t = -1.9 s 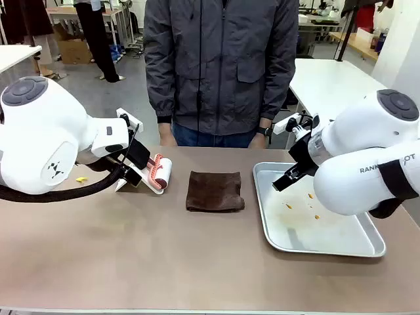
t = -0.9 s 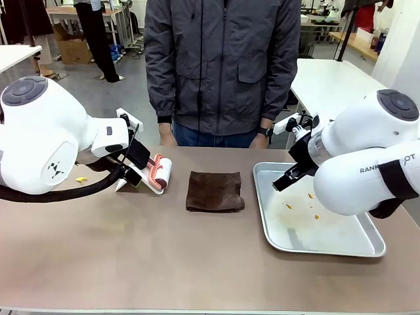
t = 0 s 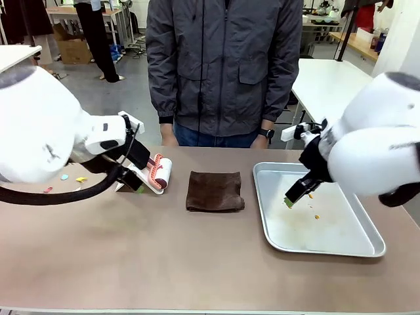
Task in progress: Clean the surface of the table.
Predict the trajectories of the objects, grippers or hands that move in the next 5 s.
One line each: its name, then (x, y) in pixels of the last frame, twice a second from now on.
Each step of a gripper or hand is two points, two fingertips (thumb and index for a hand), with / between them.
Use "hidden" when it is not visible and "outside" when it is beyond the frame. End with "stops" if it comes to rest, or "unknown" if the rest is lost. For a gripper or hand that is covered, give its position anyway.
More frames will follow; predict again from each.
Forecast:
robot's left gripper: (139, 193)/(117, 179) (74, 177)/(48, 175) outside outside outside outside (42, 113)/(27, 142) (98, 118)/(75, 140) (108, 122)/(83, 142) (113, 136)/(87, 152) (123, 143)/(97, 156)
robot's right gripper: (310, 189)/(288, 202) (347, 181)/(327, 178) outside outside outside outside (372, 157)/(366, 135) (295, 152)/(276, 132) (263, 164)/(240, 146) (260, 169)/(237, 152) (243, 176)/(219, 164)

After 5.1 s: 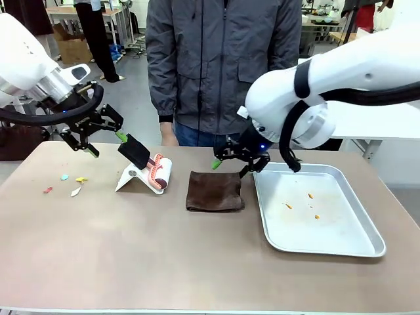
pink lint roller with black handle: (148, 162) (148, 162) (148, 162) (148, 162) (148, 162) (148, 162) (148, 162) (148, 161) (145, 157) (126, 139) (91, 125)
brown cloth: (215, 192) (215, 192) (215, 192) (215, 192) (215, 192) (216, 191) (217, 191) (217, 191) (219, 186) (232, 165) (255, 156)
robot's left gripper: (126, 143)/(100, 156) (139, 138)/(117, 155) (141, 142)/(120, 159) (142, 142)/(122, 159) (144, 141)/(124, 158) (143, 145)/(129, 156) (139, 147)/(129, 155) (137, 149)/(132, 153) (137, 145)/(132, 149) (130, 124)/(126, 129) (65, 111)/(64, 119)
robot's right gripper: (239, 176)/(215, 166) (230, 179)/(204, 171) (237, 178)/(211, 174) (244, 183)/(216, 184) (244, 189)/(217, 190) (240, 192)/(221, 193) (236, 190)/(222, 190) (230, 190)/(227, 190) (231, 188)/(228, 187) (237, 166)/(235, 165) (251, 130)/(251, 128)

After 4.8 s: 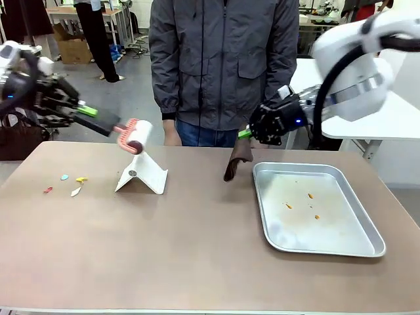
pink lint roller with black handle: (115, 129) (55, 121) (40, 136) (35, 145) (35, 149) stops
brown cloth: (240, 152) (278, 161) (324, 171) (343, 175) (348, 177) stops
hand on the left: (180, 147)/(175, 156) (182, 148)/(177, 156) (181, 148)/(176, 157) (180, 148)/(175, 157) (179, 149)/(174, 157) (179, 149)/(174, 157) (179, 147)/(174, 155) (153, 130)/(144, 139) (110, 118)/(94, 132) (108, 128)/(90, 145) (108, 127)/(91, 143)
robot's left gripper: (96, 116)/(94, 122) (27, 111)/(28, 120) (3, 130)/(6, 138) outside/(2, 150) stops
robot's right gripper: (241, 140)/(240, 137) (285, 149)/(286, 146) (334, 159)/(335, 156) (355, 161)/(356, 158) stops

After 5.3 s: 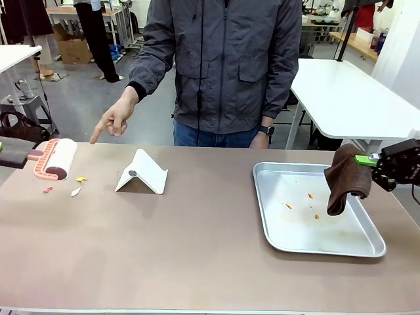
pink lint roller with black handle: (34, 156) (14, 174) (10, 180) (15, 183) (25, 181) (45, 177) (65, 175) (65, 169) (48, 157) (26, 148) (5, 140)
red paper scrap: (48, 190) (48, 190) (48, 190) (48, 190) hidden hidden (89, 174) (93, 167) (83, 159) hidden hidden
blue paper scrap: (64, 177) (64, 177) (64, 177) (64, 177) (64, 177) hidden (88, 165) (92, 158) (83, 149) hidden hidden
hand on the left: (108, 127)/(91, 143) (108, 127)/(91, 144) (110, 128)/(93, 144) (115, 127)/(101, 138) (137, 131)/(134, 129) (170, 148)/(165, 157) (160, 149)/(156, 159) (164, 150)/(160, 159) (173, 149)/(169, 157) stops
robot's left gripper: outside/(0, 156) outside outside outside (0, 173)/outside (25, 170)/(21, 175) (49, 169)/(46, 174) (53, 167)/(50, 172) (17, 145)/(15, 151) outside outside

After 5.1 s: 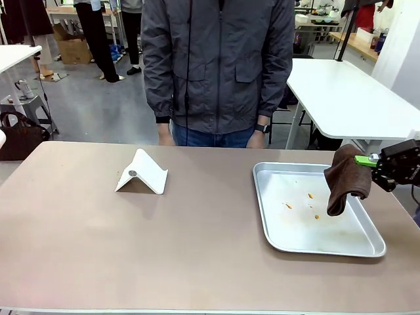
brown cloth: (348, 177) (348, 177) (348, 177) (343, 179) (331, 182) (342, 194) (337, 203) (325, 202) (308, 199) (292, 196) (288, 192)
hand on the left: (175, 150)/(170, 158) (186, 148)/(181, 157) (192, 147)/(186, 155) (186, 146)/(180, 155) (178, 146)/(173, 154) (177, 148)/(172, 157) (182, 149)/(177, 157) stops
hand on the right: (247, 150)/(251, 158) (257, 151)/(261, 159) (262, 151)/(266, 159) (259, 150)/(263, 159) (253, 149)/(257, 157) (253, 149)/(256, 157) (252, 150)/(256, 159) stops
robot's right gripper: (354, 164)/(355, 161) (354, 164)/(355, 161) (354, 164)/(355, 161) (354, 164)/(355, 161) (338, 169)/(338, 166) (348, 181)/(346, 180) (339, 191)/(337, 190) (320, 192)/(318, 191) (298, 191)/(296, 190) (278, 190)/(277, 189) (278, 183)/(276, 182)

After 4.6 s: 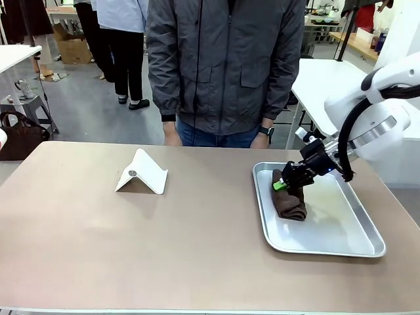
brown cloth: (289, 196) (287, 191) (291, 190) (306, 196) (316, 202) (333, 176) (356, 155) (387, 157) stops
hand on the right: (250, 151)/(254, 159) (250, 151)/(254, 159) (250, 151)/(254, 159) (251, 152)/(255, 160) (252, 152)/(256, 160) (252, 152)/(256, 160) (253, 152)/(257, 161) (256, 153)/(260, 161) stops
robot's right gripper: (276, 189)/(275, 188) (279, 183)/(278, 182) (288, 184)/(286, 183) (304, 191)/(302, 190) (315, 195)/(314, 194) (321, 169)/(322, 168) (372, 143)/(375, 141) (401, 144)/(405, 142) stops

